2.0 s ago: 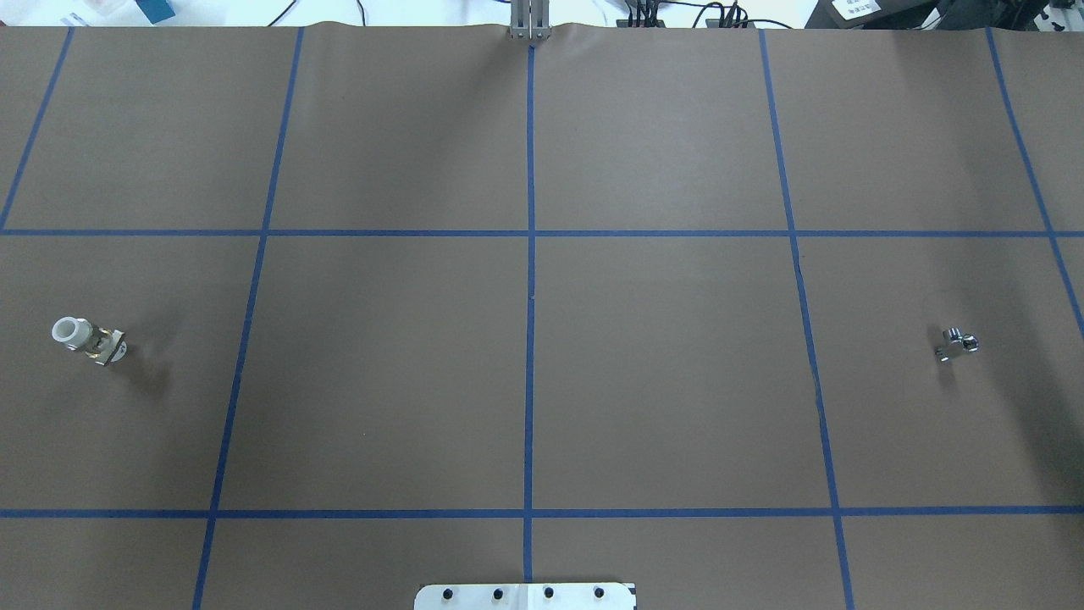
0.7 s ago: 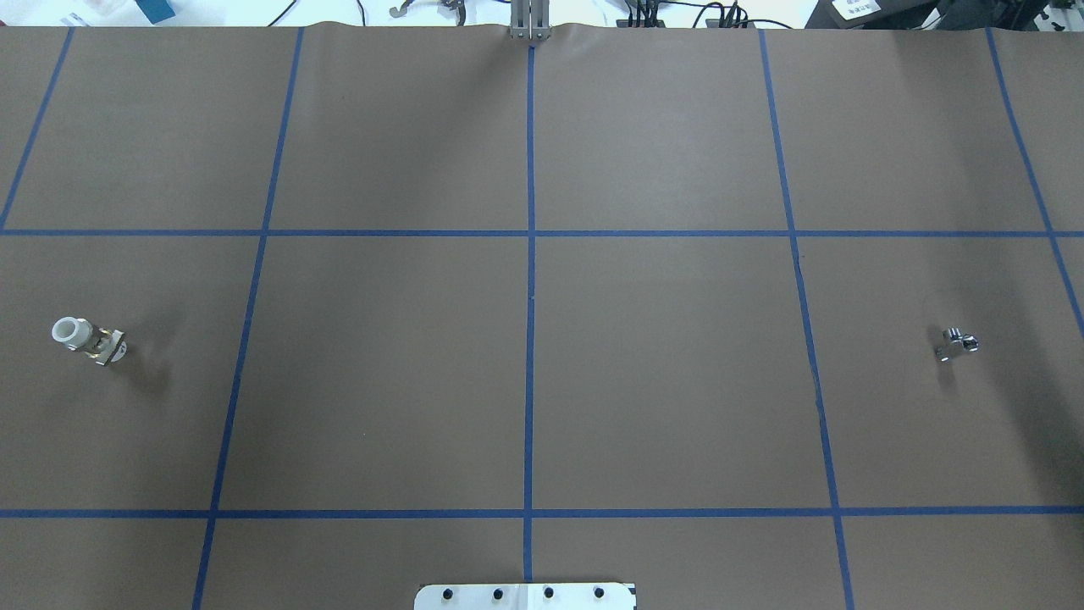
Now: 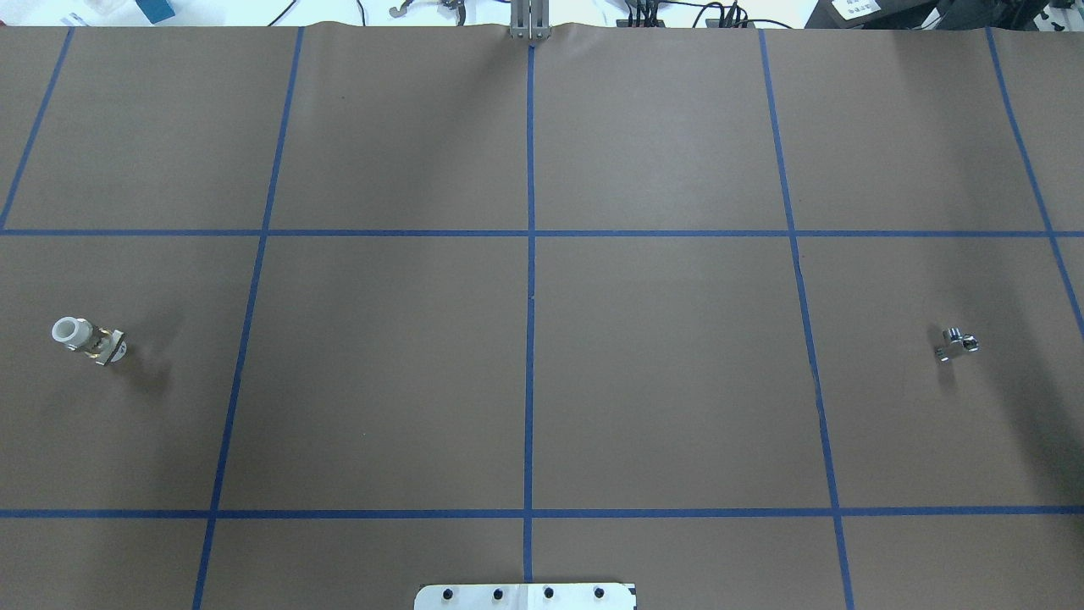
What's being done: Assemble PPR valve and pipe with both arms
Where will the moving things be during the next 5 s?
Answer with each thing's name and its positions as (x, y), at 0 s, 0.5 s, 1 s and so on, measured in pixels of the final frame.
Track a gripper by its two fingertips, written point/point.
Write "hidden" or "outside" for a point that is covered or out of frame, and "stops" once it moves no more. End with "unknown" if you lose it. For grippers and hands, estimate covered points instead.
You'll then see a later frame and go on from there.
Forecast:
white PPR valve with brass body: (90, 341) (90, 341) (90, 341) (90, 341) (90, 341) (98, 340) (112, 334) (200, 273) (393, 281) (514, 264) (557, 263)
robot's left gripper: outside outside/(22, 306) (9, 310)/(74, 323) (37, 320)/(99, 333) (48, 323)/(98, 335) (66, 328)/(90, 333) (80, 323)/(105, 328) (174, 264)/(201, 265) (365, 274)/(394, 273) (501, 252)/(528, 249) (535, 258)/(560, 255)
robot's right gripper: outside (1081, 257)/outside (1066, 260)/outside (1060, 265)/outside (1055, 268)/outside (1055, 266)/outside (1051, 256)/outside (1041, 249)/outside stops

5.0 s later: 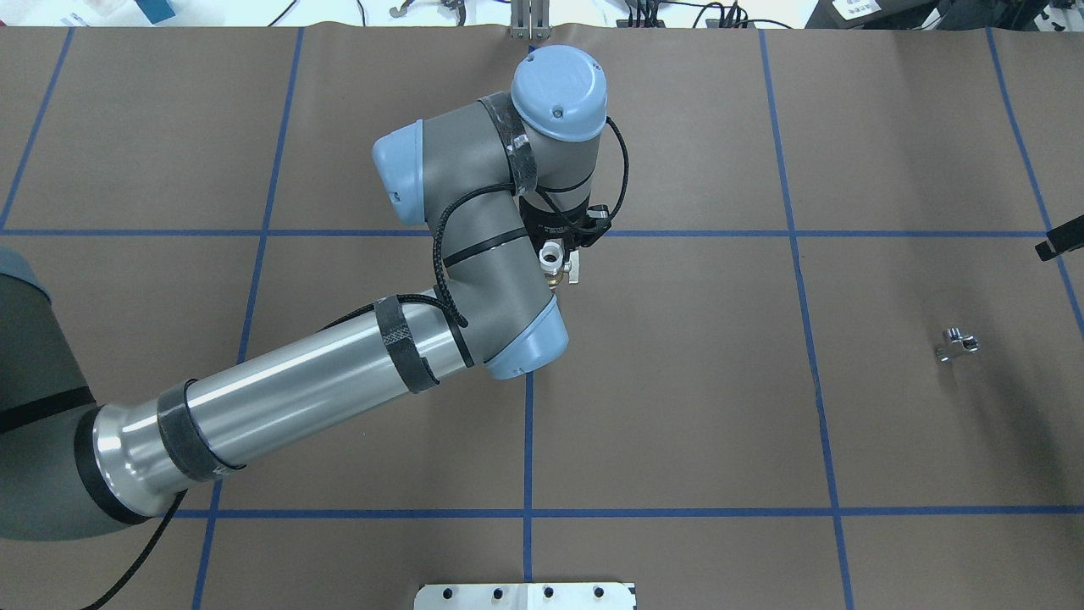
robot's left gripper: (535, 258)/(560, 255) (524, 255)/(549, 253) (520, 255)/(544, 253) (519, 256)/(543, 253) (520, 255)/(545, 253) (521, 255)/(546, 252) (517, 255)/(549, 252) (510, 243)/(550, 238) (409, 243)/(454, 234) (302, 238)/(348, 231) (237, 226)/(282, 221)
robot's right gripper: (1042, 253)/outside (1042, 253)/outside (1043, 254)/outside (1043, 255)/outside (1043, 254)/outside (1043, 255)/outside (1042, 254)/outside (1041, 253)/outside (1024, 264)/outside (953, 312)/(1011, 311) (927, 346)/(983, 342)

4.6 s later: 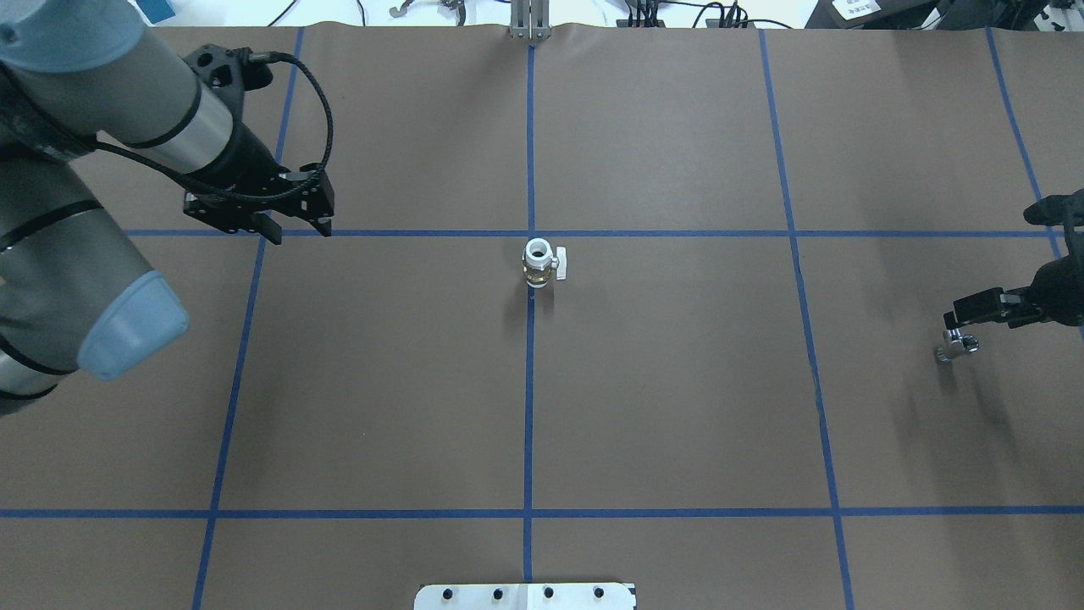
small chrome pipe fitting: (955, 346) (955, 346) (955, 346) (955, 344) (923, 299) (881, 244) (741, 224) (590, 209) (540, 225) (539, 236) (539, 245)
robot's left gripper: (285, 236)/(331, 228) (235, 226)/(281, 220) (236, 227)/(281, 221) (237, 226)/(283, 220) (237, 225)/(283, 219) (216, 229)/(262, 225) (170, 236)/(216, 237) (155, 245)/(201, 248) stops
robot's right gripper: (947, 320)/(1006, 318) (927, 349)/(981, 344) (936, 356)/(980, 351) (948, 352)/(966, 350) (956, 329)/(973, 328) (882, 254)/(900, 254) (707, 188)/(727, 193) (552, 191)/(572, 197) (528, 225)/(547, 230) (528, 233)/(547, 238) (525, 243)/(544, 248)

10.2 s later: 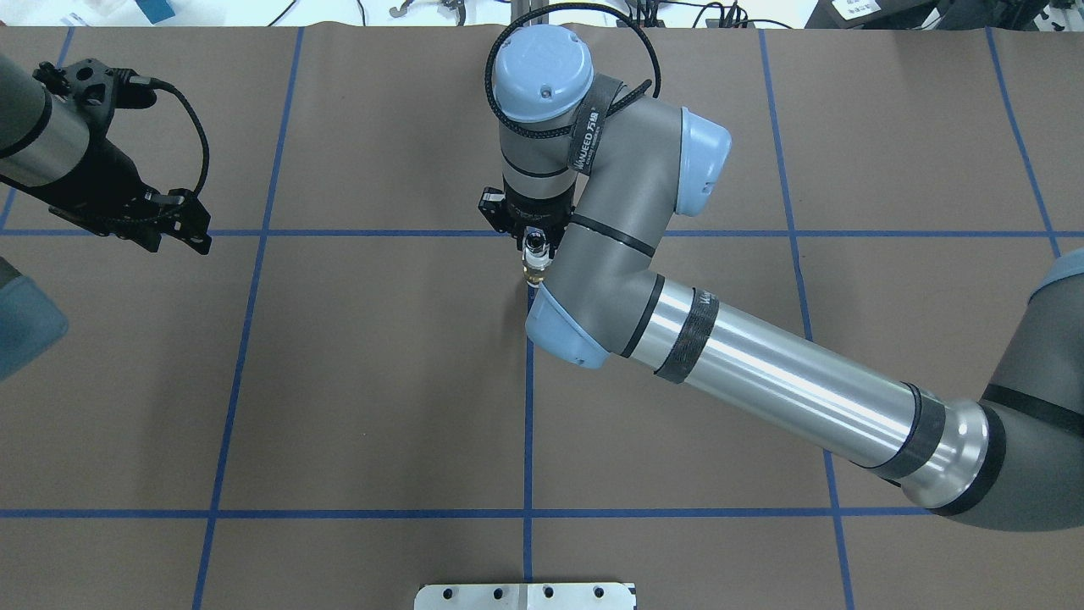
robot's left gripper: (159, 243)/(206, 246) (159, 243)/(206, 246) (159, 243)/(206, 245) (148, 235)/(196, 237) (17, 207)/(91, 218) outside outside outside outside outside outside
robot's right gripper: (524, 245)/(550, 251) (521, 243)/(553, 252) (501, 232)/(563, 248) (607, 225)/(676, 242) (812, 224)/(883, 228) (1020, 223)/outside outside outside outside outside outside

